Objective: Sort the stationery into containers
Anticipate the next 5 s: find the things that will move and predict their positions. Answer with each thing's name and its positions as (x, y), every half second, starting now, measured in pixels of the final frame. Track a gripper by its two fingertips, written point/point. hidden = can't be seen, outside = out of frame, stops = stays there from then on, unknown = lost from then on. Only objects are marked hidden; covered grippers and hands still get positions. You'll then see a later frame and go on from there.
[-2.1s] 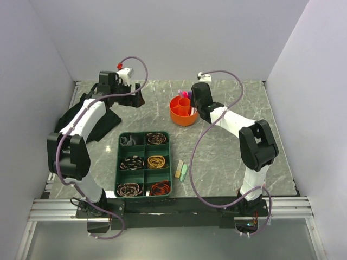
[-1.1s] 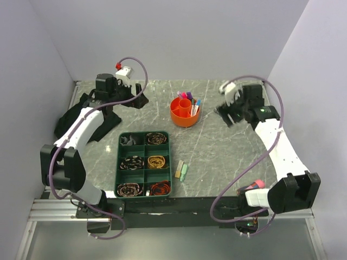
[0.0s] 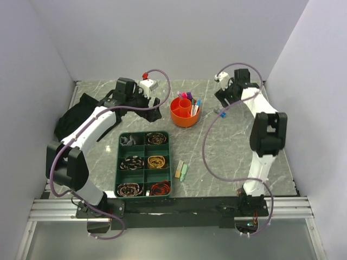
robot's left gripper: (149, 107)/(161, 116) (145, 104)/(158, 113) (144, 103)/(157, 111) (145, 104)/(158, 111) (145, 104)/(158, 111) (140, 97)/(154, 103) (138, 105)/(151, 109) stops
robot's right gripper: (223, 106)/(233, 98) (221, 114)/(230, 108) (221, 116)/(229, 111) (222, 116)/(224, 113) (222, 115)/(223, 114) (215, 99)/(216, 95) (204, 105)/(203, 102) (195, 109)/(194, 106) (195, 110)/(193, 106) (192, 109)/(190, 106) (193, 115)/(189, 107)

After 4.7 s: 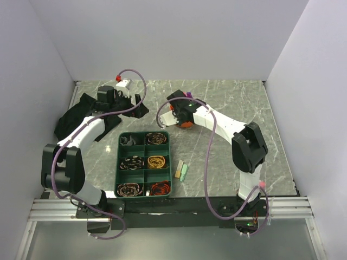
robot's left gripper: (135, 107)/(148, 110) (136, 107)/(149, 110) (144, 98)/(156, 99) (159, 104)/(159, 104) (142, 108)/(153, 108) (126, 103)/(139, 104) (114, 106)/(128, 104) (116, 106)/(129, 104) (128, 103)/(141, 103) (126, 108)/(139, 108) (134, 101)/(143, 97)
robot's right gripper: (192, 111)/(190, 108) (192, 115)/(189, 106) (199, 92)/(204, 82) (203, 110)/(207, 106) (201, 165)/(196, 157) (189, 170)/(182, 165) (190, 171)/(185, 168) (192, 159)/(191, 158) (190, 110)/(191, 108) (189, 93)/(189, 91) (188, 101)/(187, 99)

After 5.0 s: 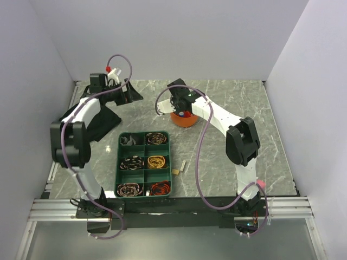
robot's left gripper: (132, 101)/(143, 98) (136, 103)/(145, 99) (136, 103)/(145, 98) (136, 100)/(145, 96) (136, 91)/(148, 87) (143, 90)/(155, 86) (149, 98)/(161, 97) (149, 102)/(162, 102) (151, 101)/(164, 101) (157, 101)/(161, 102) (157, 103)/(158, 103)
robot's right gripper: (188, 100)/(187, 99) (187, 98)/(186, 97) (188, 101)/(186, 97) (189, 89)/(187, 83) (194, 84)/(197, 77) (200, 95)/(205, 91) (214, 94)/(220, 92) (222, 98)/(227, 96) (221, 99)/(226, 98) (221, 100)/(226, 99) (223, 104)/(227, 103)

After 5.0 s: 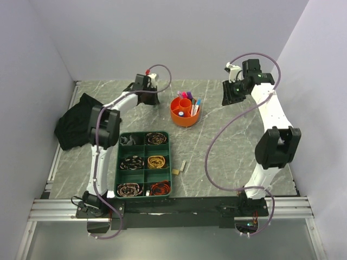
robot's left gripper: (157, 103)/(158, 103) (167, 87)/(169, 88) (178, 94)/(180, 95) (178, 98)/(180, 99) (165, 84)/(172, 88) (121, 87)/(132, 89) (107, 96)/(120, 96) (100, 97)/(113, 96) (103, 93)/(116, 92) stops
robot's right gripper: (223, 104)/(227, 103) (226, 108)/(230, 106) (229, 109)/(234, 108) (230, 112)/(234, 110) (218, 120)/(222, 116) (190, 160)/(188, 154) (187, 163)/(183, 159) (183, 164)/(183, 164) (183, 116)/(183, 116) (174, 105)/(174, 105) (177, 102)/(177, 102)

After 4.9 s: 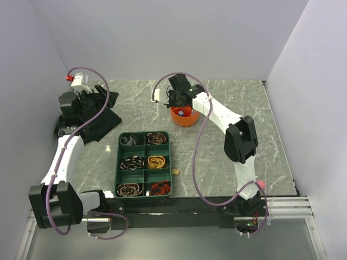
robot's left gripper: (105, 94)/(117, 93) (106, 96)/(118, 95) (106, 96)/(118, 94) (110, 96)/(121, 95) (152, 88)/(156, 93) (174, 95)/(175, 102) (179, 95)/(180, 101) (181, 98)/(181, 100) (179, 101)/(180, 105) (159, 74)/(164, 82) (118, 97)/(131, 99)
robot's right gripper: (177, 101)/(177, 101) (177, 103)/(178, 99) (180, 101)/(180, 97) (183, 95)/(184, 91) (196, 86)/(199, 83) (205, 101)/(207, 99) (210, 102)/(213, 100) (210, 101)/(213, 100) (211, 102)/(213, 100) (196, 127)/(199, 123) (180, 168)/(183, 160)

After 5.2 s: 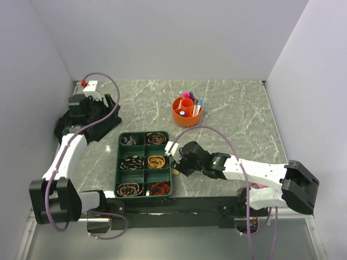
robot's left gripper: (106, 106)/(119, 106) (101, 111)/(115, 111) (99, 111)/(113, 111) (102, 113)/(115, 112) (103, 113)/(116, 112) (105, 113)/(117, 113) (103, 110)/(119, 109) (103, 111)/(119, 110) (103, 111)/(119, 110) (103, 110)/(119, 109) (103, 103)/(118, 102)
robot's right gripper: (177, 169)/(181, 161) (177, 178)/(179, 170) (177, 181)/(178, 173) (177, 177)/(178, 171) (176, 175)/(177, 169) (178, 171)/(178, 171) (178, 169)/(178, 162) (172, 170)/(172, 163) (172, 174)/(172, 166) (177, 164)/(177, 164) (180, 156)/(179, 147)

